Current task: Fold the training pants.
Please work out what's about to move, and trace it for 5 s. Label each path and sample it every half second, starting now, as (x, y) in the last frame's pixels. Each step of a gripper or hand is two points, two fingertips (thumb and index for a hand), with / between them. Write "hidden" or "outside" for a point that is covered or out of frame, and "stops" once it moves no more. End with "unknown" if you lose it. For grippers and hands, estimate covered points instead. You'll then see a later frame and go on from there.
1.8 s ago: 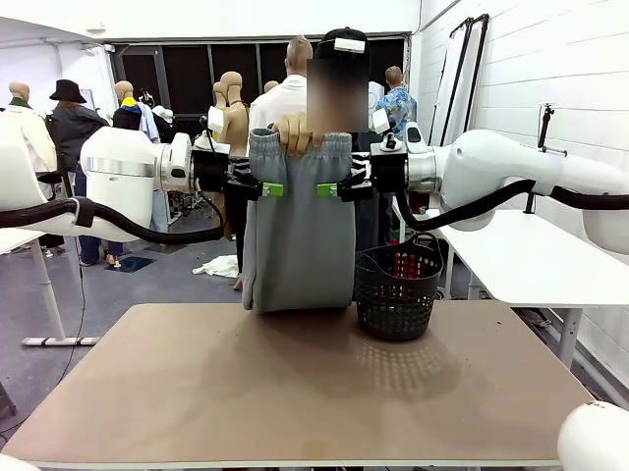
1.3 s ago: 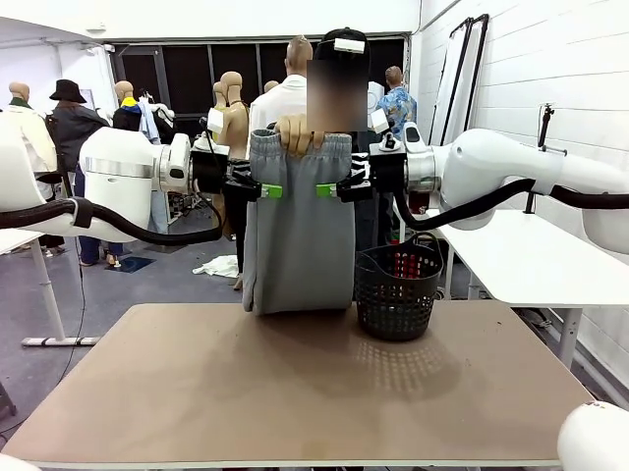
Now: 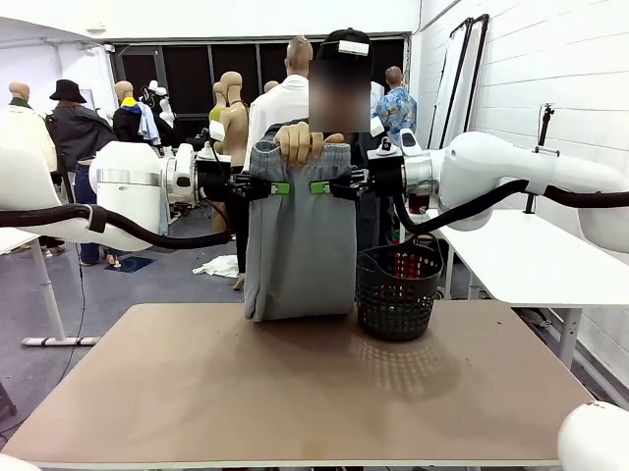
hand on the left: (316, 158)/(301, 165) (316, 159)/(302, 165) (337, 142)/(316, 154) (310, 161)/(297, 152) (258, 263)/(252, 279) outside outside outside outside outside outside

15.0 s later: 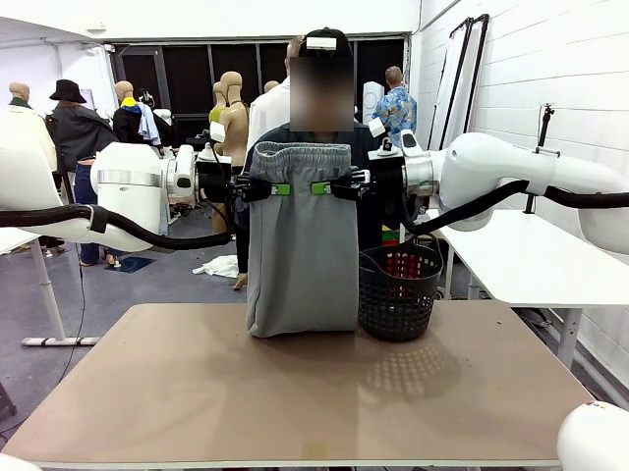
gray training pants: (303, 240) (304, 243) (304, 246) (304, 249) (304, 252) stops
hand on the left: outside (266, 147)/(261, 151) (273, 135)/(268, 140) (272, 137)/(267, 142) (270, 138)/(266, 144) (272, 136)/(266, 143) (292, 136)/(279, 140) (308, 150)/(299, 156) (310, 153)/(303, 168) stops
hand on the right: outside (341, 147)/(346, 152) (331, 139)/(336, 145) (326, 146)/(328, 158) (320, 153)/(319, 172) (315, 157)/(314, 178) (314, 155)/(310, 173) (313, 154)/(308, 171) (313, 153)/(308, 169) (315, 152)/(310, 167) (329, 144)/(329, 157)

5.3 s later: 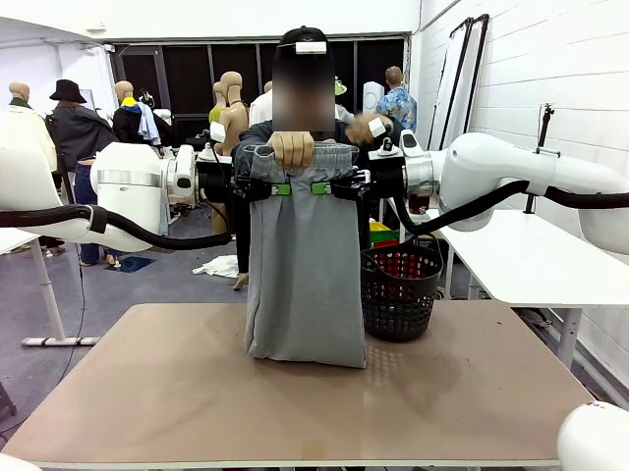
robot's left gripper: (290, 189)/(290, 188) (290, 189)/(290, 188) (290, 189)/(290, 188) (290, 189)/(290, 188) (290, 190)/(290, 188) (288, 193)/(286, 184) (282, 197)/(279, 183) (271, 200)/(267, 186) (258, 208)/(252, 195) (251, 203)/(241, 190) (250, 197)/(238, 183)
robot's right gripper: (314, 187)/(313, 187) (314, 187)/(313, 187) (314, 187)/(313, 187) (314, 187)/(313, 187) (314, 187)/(313, 189) (316, 186)/(315, 195) (322, 183)/(320, 196) (332, 184)/(329, 196) (348, 190)/(343, 201) (352, 187)/(345, 198) (360, 181)/(350, 192)

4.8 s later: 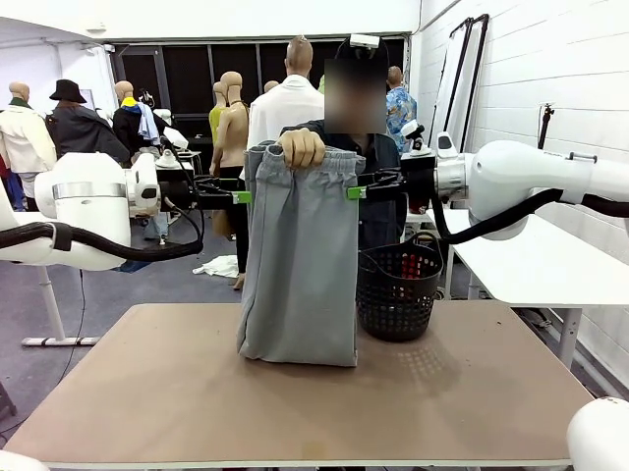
robot's left gripper: (250, 197)/(238, 183) (253, 198)/(242, 184) (257, 202)/(249, 186) (262, 205)/(255, 189) (266, 204)/(262, 187) (269, 208)/(268, 190) (272, 208)/(271, 190) (277, 204)/(274, 187) (279, 207)/(277, 191) (286, 206)/(282, 190) (295, 206)/(293, 192)
robot's right gripper: (357, 181)/(349, 192) (361, 182)/(351, 193) (359, 183)/(349, 195) (353, 183)/(344, 194) (351, 183)/(345, 195) (350, 191)/(348, 203) (348, 193)/(347, 207) (342, 191)/(337, 203) (335, 194)/(329, 204) (331, 194)/(326, 205) (324, 193)/(321, 204)

